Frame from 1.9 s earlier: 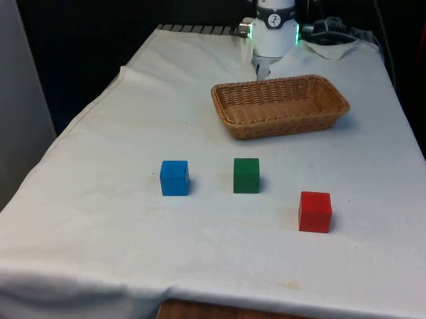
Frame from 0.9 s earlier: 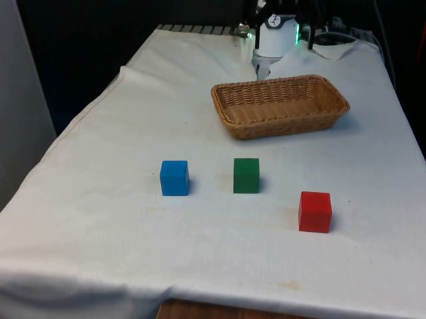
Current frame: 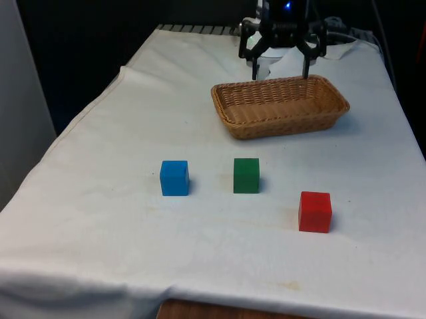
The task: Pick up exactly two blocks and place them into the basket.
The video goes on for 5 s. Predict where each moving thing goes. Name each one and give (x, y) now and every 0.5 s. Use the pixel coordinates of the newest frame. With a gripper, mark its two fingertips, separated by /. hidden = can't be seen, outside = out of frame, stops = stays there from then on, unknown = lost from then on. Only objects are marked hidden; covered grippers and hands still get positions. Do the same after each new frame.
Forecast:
black robot gripper: (254, 80)/(305, 78) (250, 106)/(301, 105) (244, 134)/(296, 134) (238, 160)/(289, 158) (234, 169)/(283, 170) (232, 168)/(281, 169) (229, 166)/(280, 165) (224, 169)/(275, 165) (218, 174)/(267, 169) (219, 178)/(265, 171) (224, 178)/(260, 172)

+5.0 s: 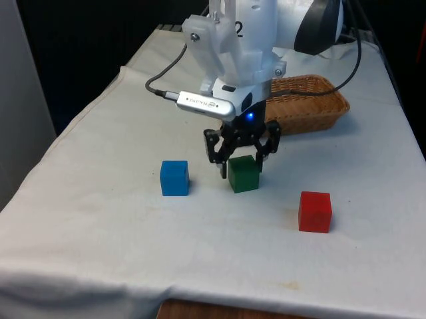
green block: (244, 173) (248, 158) (253, 143) (258, 128) (257, 107) (257, 86) (253, 78) (247, 78) (248, 84) (250, 92) (251, 106)
black robot gripper: (224, 178)/(260, 172) (231, 162)/(264, 157) (237, 147)/(269, 141) (244, 131)/(274, 126) (243, 110)/(273, 105) (242, 89)/(272, 85) (238, 81)/(267, 77) (233, 80)/(260, 78) (235, 86)/(261, 84) (238, 94)/(264, 92) (240, 105)/(264, 103)

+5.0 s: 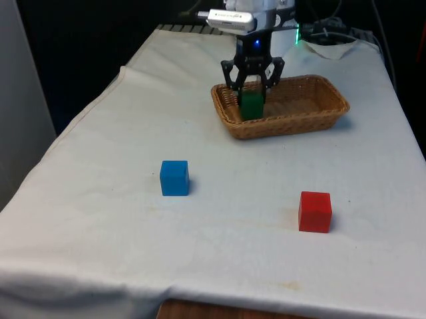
black robot gripper: (240, 105)/(264, 103) (233, 104)/(271, 101) (243, 90)/(285, 87) (255, 85)/(298, 82) (265, 82)/(310, 79) (278, 89)/(327, 85) (290, 103)/(342, 98) (297, 121)/(351, 116) (300, 146)/(356, 140) (296, 170)/(353, 164) (292, 199)/(350, 194)

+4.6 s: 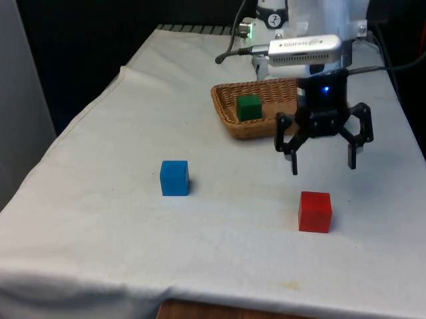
red block: (315, 212) (315, 212) (315, 212) (315, 212) (316, 212) (316, 211) (318, 200) (322, 168) (326, 136) (325, 108) (324, 82)
black robot gripper: (295, 175)/(352, 169) (292, 205)/(349, 201) (292, 215)/(350, 211) (295, 217)/(345, 214) (298, 220)/(339, 218) (300, 221)/(335, 219) (301, 209)/(336, 207) (305, 177)/(340, 174) (309, 145)/(345, 141) (309, 116)/(344, 112) (308, 89)/(341, 84)

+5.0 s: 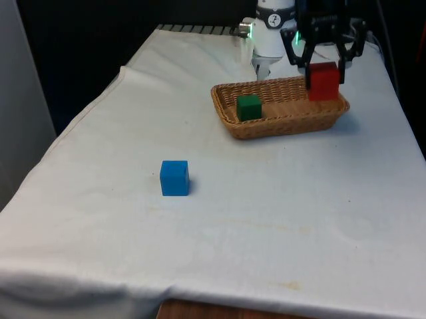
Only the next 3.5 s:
red block: (324, 82) (318, 76) (312, 81) (306, 84) (299, 92) (295, 101) (294, 104) (294, 107)
black robot gripper: (308, 89)/(341, 84) (305, 82)/(336, 78) (299, 86)/(329, 83) (293, 89)/(321, 87) (287, 98)/(313, 95) (283, 105)/(310, 103) (280, 103)/(314, 101) (276, 100)/(318, 98)

